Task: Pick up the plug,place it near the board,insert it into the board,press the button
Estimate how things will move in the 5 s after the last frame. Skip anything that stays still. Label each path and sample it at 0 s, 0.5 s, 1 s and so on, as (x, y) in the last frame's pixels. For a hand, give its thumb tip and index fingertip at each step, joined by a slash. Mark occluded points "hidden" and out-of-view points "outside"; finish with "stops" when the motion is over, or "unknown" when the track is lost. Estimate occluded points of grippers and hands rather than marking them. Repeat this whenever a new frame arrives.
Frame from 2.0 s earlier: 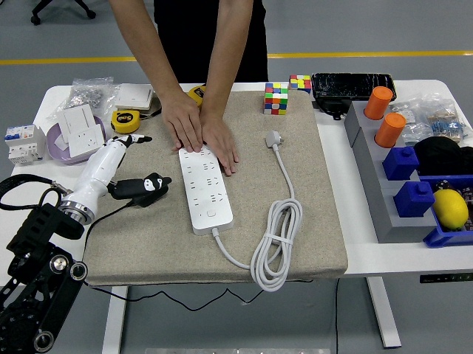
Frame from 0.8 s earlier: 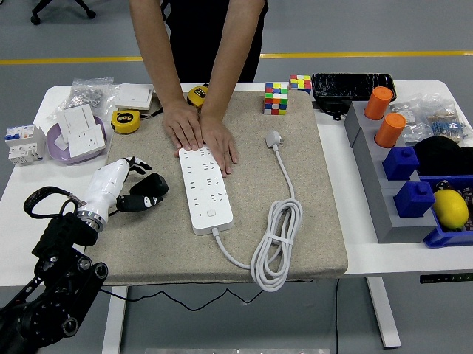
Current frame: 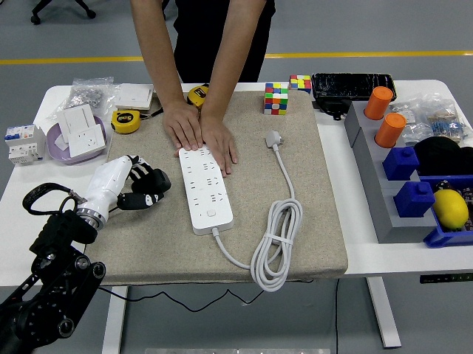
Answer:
black power adapter plug: (152, 185) (174, 175) (179, 178) (178, 181) stops
white and black robot hand: (163, 195)/(152, 172) (183, 186)/(175, 157) (186, 188)/(183, 158) (186, 192)/(183, 161) (184, 195)/(183, 165) (185, 195)/(184, 165) (187, 196)/(186, 164) (193, 199)/(191, 161) (200, 182)/(189, 143) (200, 170)/(185, 152) (207, 184)/(191, 164)

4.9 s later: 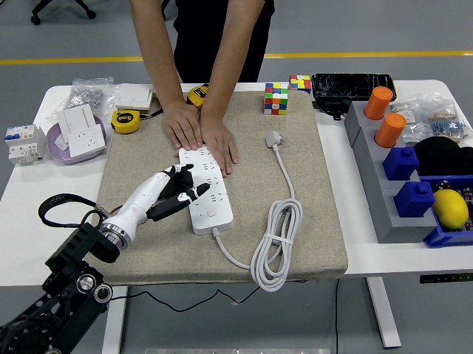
white and black robot hand: (208, 186)/(193, 166) (200, 177)/(183, 155) (199, 192)/(178, 171) (214, 200)/(197, 176) (221, 205)/(205, 179) (222, 205)/(206, 177) (222, 197)/(204, 167) (218, 202)/(196, 172) (220, 200)/(200, 169) (223, 224)/(207, 186) (207, 245)/(204, 208)

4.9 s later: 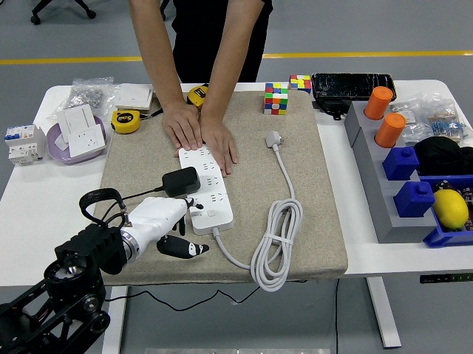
white and black robot hand: (208, 248)/(202, 207) (202, 236)/(214, 209) (201, 235)/(214, 210) (200, 236)/(214, 213) (199, 237)/(213, 214) (201, 209)/(208, 190) (216, 201)/(202, 156) (229, 218)/(209, 156) (220, 232)/(223, 195) (212, 234)/(220, 203) (205, 237)/(216, 210)

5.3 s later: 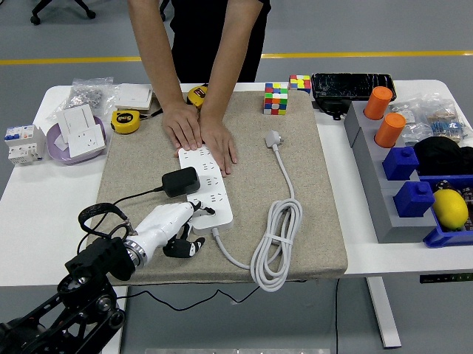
black power adapter plug: (181, 181) (180, 181) (180, 181) (180, 181) (180, 181) (180, 181) (179, 179) (168, 173) (151, 173) (144, 192) (143, 198)
white and black robot hand: (203, 239)/(214, 212) (200, 240)/(213, 213) (205, 214)/(214, 187) (211, 165)/(213, 145) (220, 181)/(202, 136) (200, 193)/(189, 160) (191, 190)/(183, 164) (181, 182)/(170, 156) (166, 181)/(152, 156) (159, 198)/(145, 173) (168, 158)/(152, 137)
human hand on the left: (200, 130)/(200, 146) (200, 130)/(200, 146) (200, 130)/(200, 146) (200, 130)/(200, 146) (200, 130)/(200, 146) (200, 130)/(200, 146) (200, 130)/(200, 146) (200, 130)/(200, 146) (200, 130)/(200, 146) (200, 130)/(200, 145) (188, 29)/(188, 45)
human hand on the right: (175, 156)/(224, 176) (174, 156)/(223, 176) (175, 156)/(224, 176) (175, 156)/(224, 176) (175, 156)/(224, 176) (175, 156)/(224, 176) (175, 156)/(224, 176) (175, 156)/(223, 176) (175, 156)/(223, 176) (175, 156)/(223, 176) (205, 107)/(247, 133)

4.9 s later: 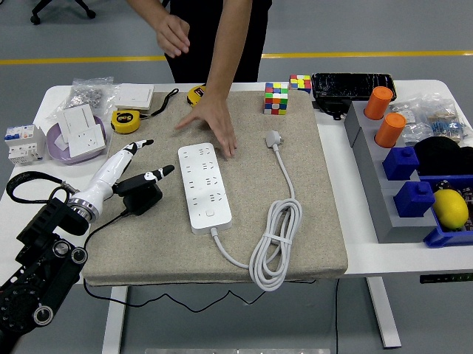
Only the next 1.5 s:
white and black robot hand: (173, 167)/(152, 141) (146, 122)/(149, 120) (40, 129)/(82, 129) (14, 136)/(59, 136)
human hand on the right: (176, 128)/(227, 159) (322, 24)/(328, 29) outside outside

